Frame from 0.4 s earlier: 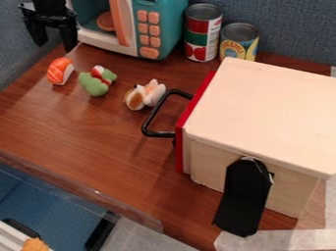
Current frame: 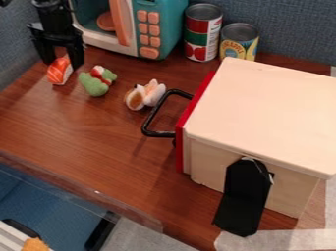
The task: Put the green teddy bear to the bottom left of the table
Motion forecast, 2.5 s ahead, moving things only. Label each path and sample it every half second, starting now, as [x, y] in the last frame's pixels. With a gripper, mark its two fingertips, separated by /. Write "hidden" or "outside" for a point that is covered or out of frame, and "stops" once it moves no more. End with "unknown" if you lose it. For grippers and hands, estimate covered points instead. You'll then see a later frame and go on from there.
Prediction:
green teddy bear: [98, 81] [98, 81] [100, 82] [94, 80] [73, 69] [66, 112]
black robot gripper: [49, 64]/[77, 68] [68, 63]/[95, 71] [78, 76]/[105, 85] [79, 82]/[100, 89] [59, 70]/[79, 79] [55, 113]/[72, 124]

